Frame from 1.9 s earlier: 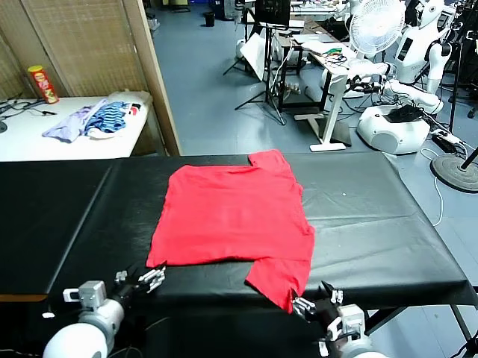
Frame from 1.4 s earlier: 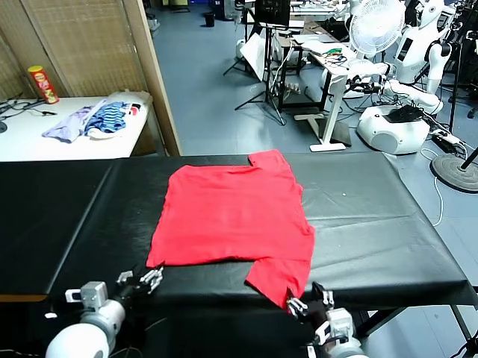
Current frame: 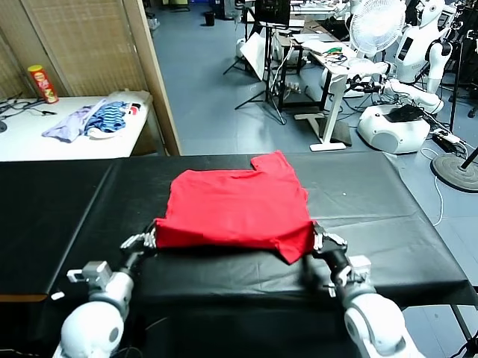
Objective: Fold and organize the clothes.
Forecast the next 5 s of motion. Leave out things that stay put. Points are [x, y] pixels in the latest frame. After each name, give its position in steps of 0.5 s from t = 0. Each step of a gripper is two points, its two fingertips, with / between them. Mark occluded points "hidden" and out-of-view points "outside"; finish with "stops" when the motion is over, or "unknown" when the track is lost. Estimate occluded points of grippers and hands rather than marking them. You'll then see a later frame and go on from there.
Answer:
red T-shirt: [239, 209] [238, 206] [239, 207] [239, 207] [236, 217] [233, 229] [232, 233] stops
robot's left gripper: [156, 222]/[158, 222] [152, 216]/[159, 216] [144, 235]/[171, 234] [161, 246]/[164, 246] [150, 252]/[153, 252] [136, 279]/[150, 279] [126, 255]/[158, 255] [151, 199]/[176, 196] [161, 193]/[183, 191] [173, 195]/[176, 194] [172, 187]/[174, 187]
robot's right gripper: [307, 212]/[304, 213] [317, 217]/[296, 222] [316, 237]/[296, 242] [309, 244]/[306, 245] [314, 267]/[312, 268] [327, 270]/[301, 278] [334, 202]/[306, 207] [307, 172]/[283, 176] [296, 176]/[273, 178] [281, 181]/[278, 181] [282, 171]/[280, 172]

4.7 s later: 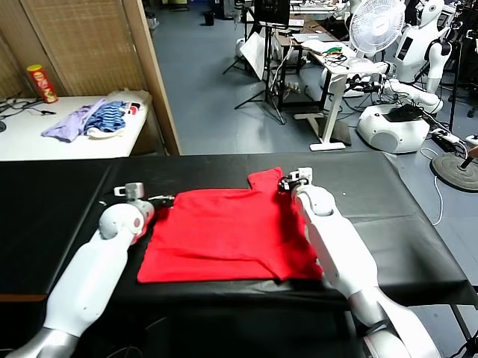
red T-shirt: [232, 233] [230, 238] [229, 242] [228, 247] [228, 251] [228, 251] [223, 248] [219, 242] [220, 242] [213, 242] [201, 240]
robot's left gripper: [176, 195]/[178, 195] [166, 184]/[168, 184] [159, 204]/[161, 204] [154, 241]/[156, 241] [136, 240]/[163, 243] [143, 236]/[167, 234] [150, 230]/[152, 230] [137, 218]/[153, 218] [132, 234]/[158, 231] [145, 242]/[151, 241] [106, 231]/[109, 231]
robot's right gripper: [281, 177]/[279, 177] [289, 176]/[287, 176] [299, 209]/[297, 209] [300, 233]/[295, 235] [322, 217]/[295, 221] [303, 210]/[282, 213] [294, 210]/[292, 211] [301, 209]/[283, 211] [306, 210]/[279, 214] [306, 209]/[279, 213] [311, 209]/[283, 213]

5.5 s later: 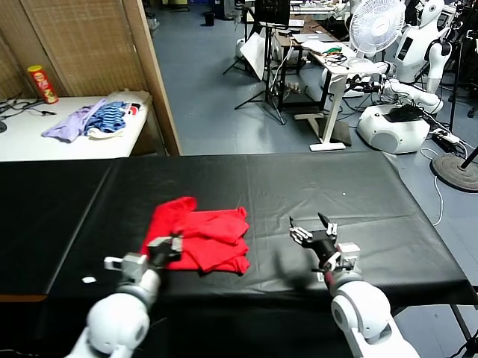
red T-shirt: [196, 237] [209, 236] [209, 239] [209, 239] [209, 239] [209, 239] [193, 237] [130, 224] [135, 224] [183, 235] [193, 238]
robot's left gripper: [173, 229]/[176, 230] [226, 223]/[230, 224] [222, 222]/[242, 222] [176, 222]/[202, 220] [163, 232]/[186, 224] [168, 241]/[181, 231] [167, 237]/[169, 236] [107, 214]/[110, 215] [126, 201]/[129, 202] [207, 216]/[216, 218] [192, 206]/[221, 214]
robot's right gripper: [317, 215]/[288, 218] [316, 219]/[288, 221] [297, 216]/[269, 222] [260, 220]/[235, 231] [258, 212]/[232, 220] [273, 202]/[246, 205] [291, 211]/[263, 212] [300, 215]/[272, 217] [304, 219]/[275, 222] [285, 231]/[258, 236] [243, 235]/[219, 237]

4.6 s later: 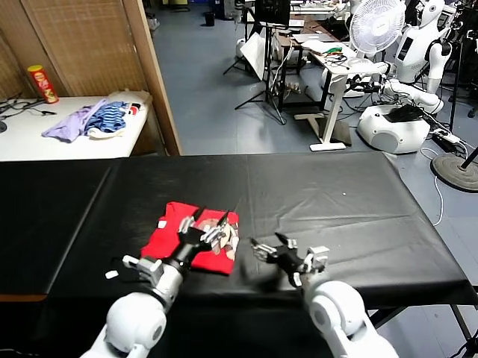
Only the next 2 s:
red T-shirt: [193, 238] [193, 237] [207, 233] [229, 227] [229, 227]
robot's left gripper: [209, 212]/[225, 217] [189, 207]/[218, 215] [179, 209]/[209, 215] [165, 216]/[194, 220] [147, 239]/[178, 242]
robot's right gripper: [275, 234]/[249, 239] [239, 236]/[217, 237] [247, 214]/[245, 215] [281, 200]/[263, 209] [324, 232]/[293, 239]

